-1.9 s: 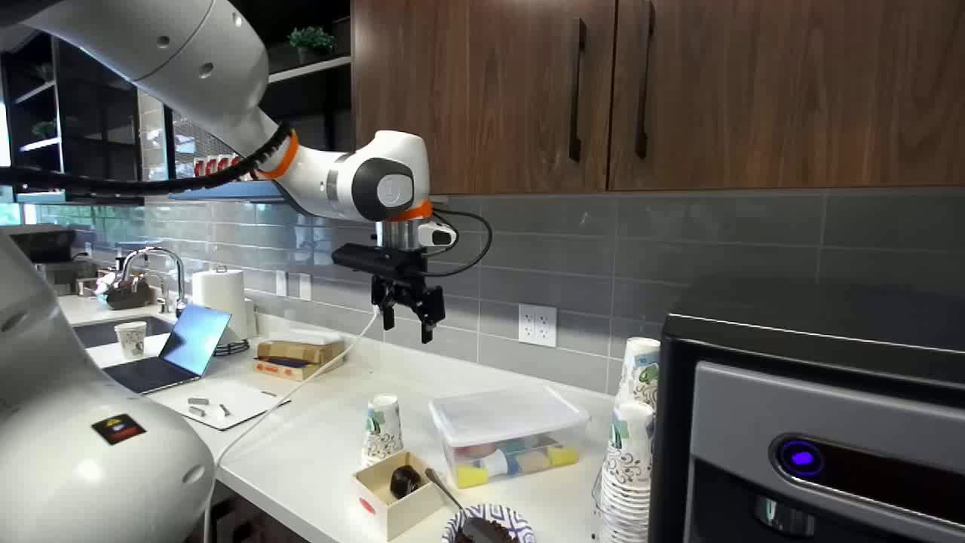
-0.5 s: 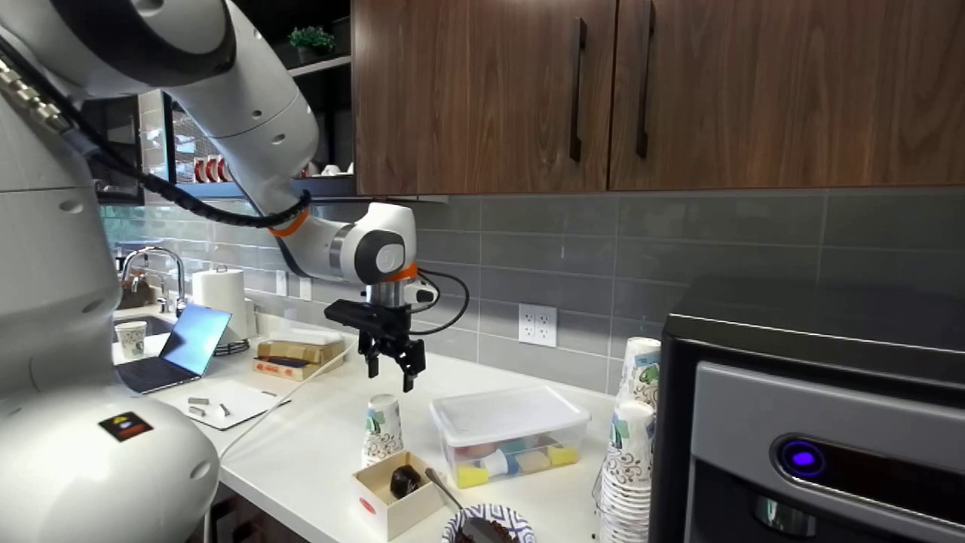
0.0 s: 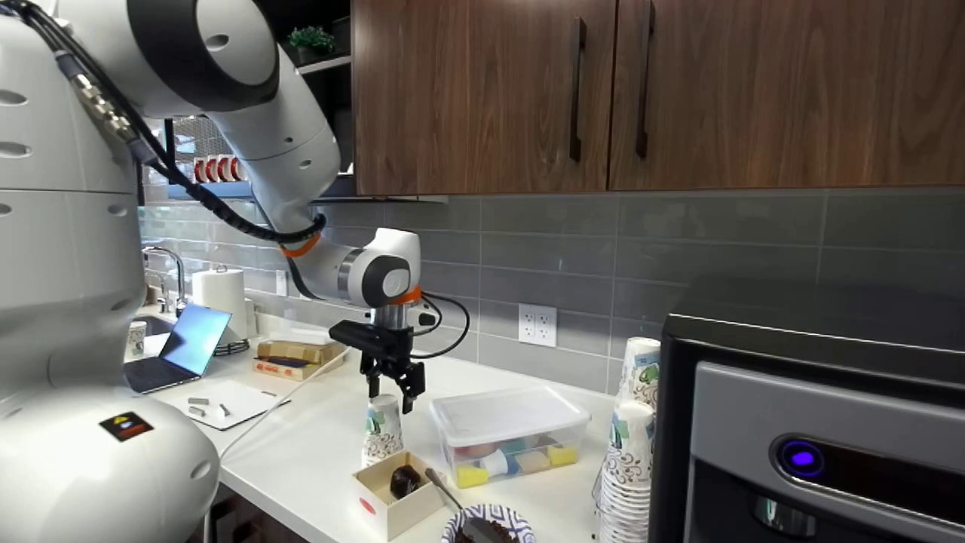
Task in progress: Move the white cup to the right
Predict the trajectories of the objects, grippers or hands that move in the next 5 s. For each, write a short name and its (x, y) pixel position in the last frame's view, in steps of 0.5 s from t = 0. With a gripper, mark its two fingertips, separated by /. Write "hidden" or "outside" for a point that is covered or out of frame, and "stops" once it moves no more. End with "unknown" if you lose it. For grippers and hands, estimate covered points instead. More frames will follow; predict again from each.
white patterned paper cup: (383, 428) (383, 428) (382, 428) (384, 428) (381, 427) (377, 413) (373, 390) (368, 365) (373, 337) (410, 338) (466, 330)
gripper: (407, 411)/(375, 397) (413, 412)/(382, 399) (414, 415)/(390, 405) (403, 410)/(397, 407) (396, 407)/(395, 406) (390, 395)/(389, 395) (388, 370)/(387, 370) (377, 340)/(376, 340) (376, 311)/(375, 311) (409, 315)/(409, 315) (462, 312)/(462, 311)

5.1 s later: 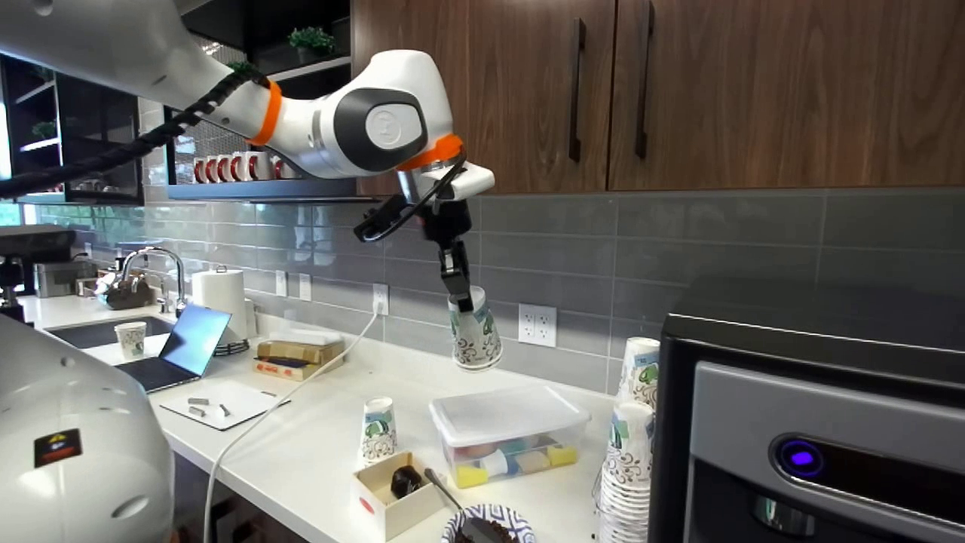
white patterned paper cup: (473, 329) (529, 320) (574, 321) (597, 339) (614, 357) (625, 365) (630, 367) (631, 370) stops
gripper: (469, 311)/(469, 310) (527, 295)/(527, 294) (574, 299)/(574, 298) (600, 313)/(600, 312) (614, 330)/(614, 330) (623, 337)/(623, 336) (627, 338)/(627, 338) (629, 342)/(629, 342) stops

